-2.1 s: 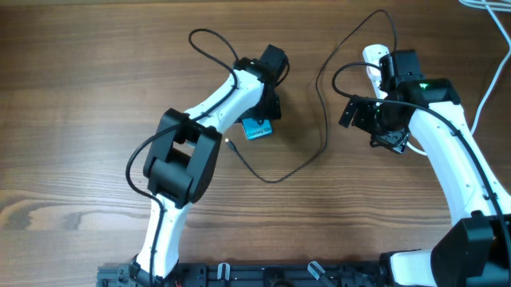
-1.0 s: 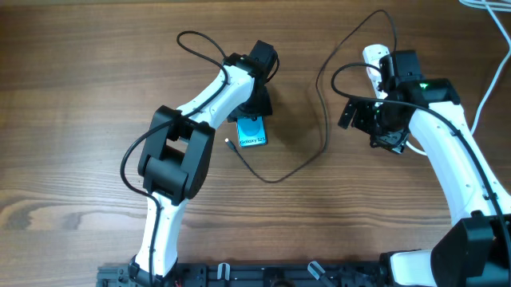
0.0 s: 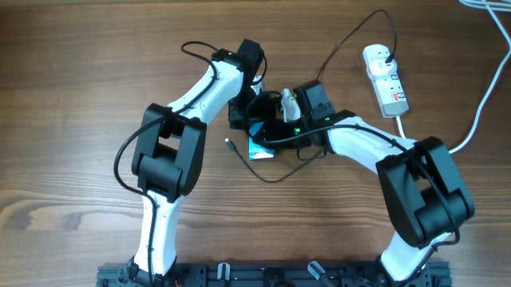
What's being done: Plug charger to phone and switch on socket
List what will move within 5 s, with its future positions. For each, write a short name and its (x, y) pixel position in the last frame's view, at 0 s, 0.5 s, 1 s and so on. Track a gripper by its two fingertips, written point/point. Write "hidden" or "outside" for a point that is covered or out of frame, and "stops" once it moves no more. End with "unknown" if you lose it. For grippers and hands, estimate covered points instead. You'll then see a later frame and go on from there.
blue-screen Galaxy smartphone: (259, 131) (258, 124) (256, 117) (257, 99) (253, 90) (253, 87) (254, 83) (255, 85) (255, 92) (253, 104) (254, 117)
robot's left gripper: (252, 128)/(276, 125) (251, 128)/(276, 125) (247, 130)/(277, 124) (255, 97)/(267, 86) (268, 83)/(269, 81) (267, 85)/(270, 80) (262, 81)/(265, 76) (263, 81)/(265, 77) (266, 80)/(266, 79) (261, 97)/(261, 96) (257, 122)/(257, 121)
robot's right gripper: (254, 140)/(270, 140) (261, 141)/(266, 141) (260, 141)/(261, 141) (260, 106)/(261, 106) (257, 106)/(257, 106) (256, 101)/(256, 102) (258, 97)/(258, 98) (260, 102)/(260, 102) (261, 105)/(261, 105) (279, 89)/(276, 100) (293, 79)/(290, 90)

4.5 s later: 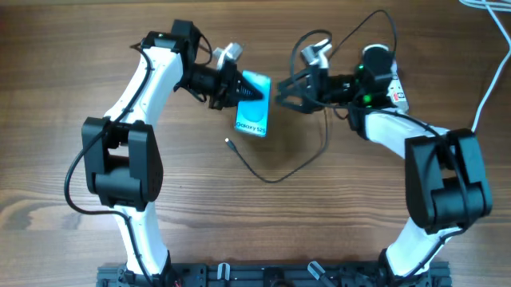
blue-screen Galaxy smartphone: (253, 104) (254, 117) (255, 130) (265, 138) (270, 150) (273, 154) (278, 167) (287, 180) stops
robot's left gripper: (261, 97)/(261, 96) (257, 122)/(257, 121) (264, 125)/(264, 124) (284, 145)/(284, 145) (287, 158)/(288, 157) (283, 149)/(283, 148) (289, 167)/(290, 166) (297, 179)/(297, 178) (296, 179)/(297, 178) (294, 183)/(295, 182) (294, 183)/(295, 182)
robot's right gripper: (279, 89)/(276, 100) (293, 79)/(290, 90) (281, 102)/(298, 110) (331, 133)/(368, 140) stops

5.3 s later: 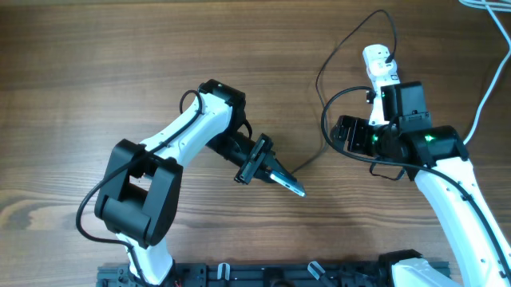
blue-screen Galaxy smartphone: (287, 182) (289, 179) (290, 176) (290, 175) (291, 174) (278, 176) (247, 162) (210, 133) (186, 124) (171, 128) (164, 130)
black charging cable: (323, 107) (323, 107) (323, 107) (323, 107) (323, 107) (323, 107) (323, 107) (323, 107) (327, 110) (334, 116) (337, 117)
robot's left gripper: (294, 183)/(295, 182) (296, 180)/(296, 179) (297, 178)/(298, 176) (297, 177)/(298, 176) (298, 175)/(299, 174) (283, 183)/(284, 183) (268, 153)/(269, 153) (229, 129)/(229, 129) (179, 116)/(179, 115) (169, 124)/(169, 123) (169, 124)/(169, 123)
robot's right gripper: (333, 132)/(370, 140) (333, 132)/(370, 140) (333, 132)/(370, 140) (333, 132)/(370, 140) (333, 132)/(370, 140) (333, 132)/(370, 140) (333, 132)/(371, 140) (322, 126)/(322, 126) (258, 163)/(273, 155) (268, 192)/(286, 185) (288, 202)/(312, 193)

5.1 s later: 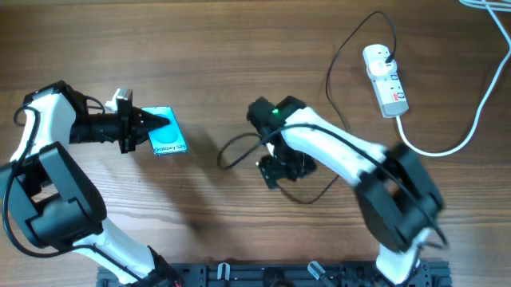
blue-screen Galaxy smartphone: (164, 130) (164, 131) (164, 131) (164, 131) (164, 131) (164, 131) (164, 130) (163, 129) (163, 122) (178, 109) (183, 107)
black charging cable: (338, 117) (339, 117) (339, 117) (343, 115) (347, 114) (347, 114) (347, 114) (347, 114) (345, 115) (323, 121) (343, 119)
robot's left gripper: (169, 124)/(169, 123) (168, 124)/(169, 124) (168, 124)/(169, 124) (168, 124)/(169, 124) (168, 124)/(169, 124) (168, 124)/(168, 123) (168, 124)/(168, 123) (168, 123)/(168, 122) (168, 118)/(168, 117) (182, 98)/(181, 98) (188, 98)/(188, 97)
robot's right gripper: (273, 187)/(298, 176) (255, 175)/(264, 169) (265, 180)/(275, 171) (280, 171)/(285, 168) (277, 167)/(293, 160) (280, 162)/(285, 159) (279, 164)/(289, 159) (280, 161)/(283, 159) (280, 162)/(281, 161) (246, 177)/(247, 177) (286, 174)/(287, 174)

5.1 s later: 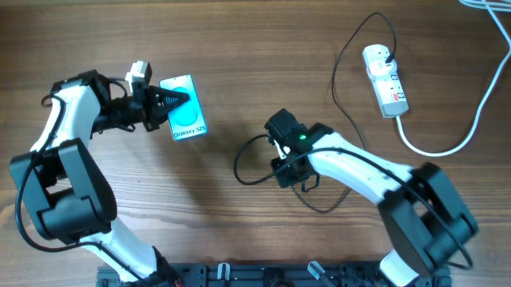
blue-screen Galaxy smartphone: (183, 108) (184, 110) (184, 110) (184, 110) (184, 110) (184, 110) (185, 106) (193, 108) (205, 112) (209, 112) (209, 112)
black charging cable: (349, 118) (350, 117) (351, 118) (351, 118) (350, 118) (344, 117) (319, 121) (309, 121) (306, 120) stops
robot's left gripper: (188, 98)/(188, 97) (188, 100)/(188, 99) (188, 100)/(188, 99) (188, 100)/(188, 99) (188, 100)/(188, 99) (189, 100)/(188, 99) (188, 95)/(187, 94) (203, 98)/(203, 97) (209, 101)/(209, 101) (216, 103)/(215, 102) (215, 103)/(215, 102)
robot's right gripper: (287, 176)/(287, 176) (284, 179)/(298, 174) (284, 181)/(292, 177) (288, 179)/(294, 176) (285, 176)/(288, 173) (278, 176)/(279, 175) (239, 184)/(239, 184) (221, 172)/(221, 172) (218, 170)/(219, 170) (218, 164)/(219, 164) (217, 162)/(218, 162)

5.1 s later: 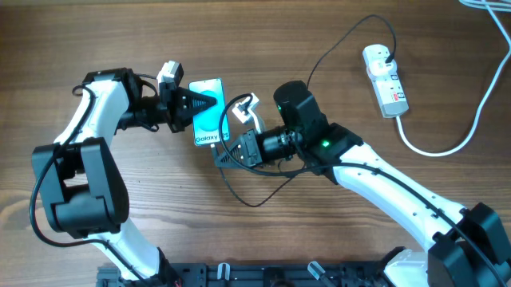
blue-screen Galaxy smartphone: (209, 112) (204, 110) (201, 108) (199, 106) (201, 106) (209, 109) (217, 112) (225, 116) (222, 114) (219, 112) (216, 110)
robot's left gripper: (215, 102)/(215, 102) (211, 101)/(211, 100) (208, 99)/(208, 98) (206, 97)/(206, 97) (208, 97)/(208, 97) (221, 105)/(221, 105) (225, 104)/(225, 104) (232, 106)/(232, 106) (232, 105)/(232, 104) (223, 101)/(223, 101) (223, 101)/(223, 101)
robot's right gripper: (216, 162)/(217, 162) (215, 159)/(215, 159) (212, 154)/(212, 155) (209, 153)/(209, 153) (210, 152)/(211, 152) (220, 122)/(235, 128) (226, 142)/(240, 137) (234, 155)/(256, 150) (215, 159)/(225, 160) (215, 164)/(219, 165) (216, 162)/(216, 163)

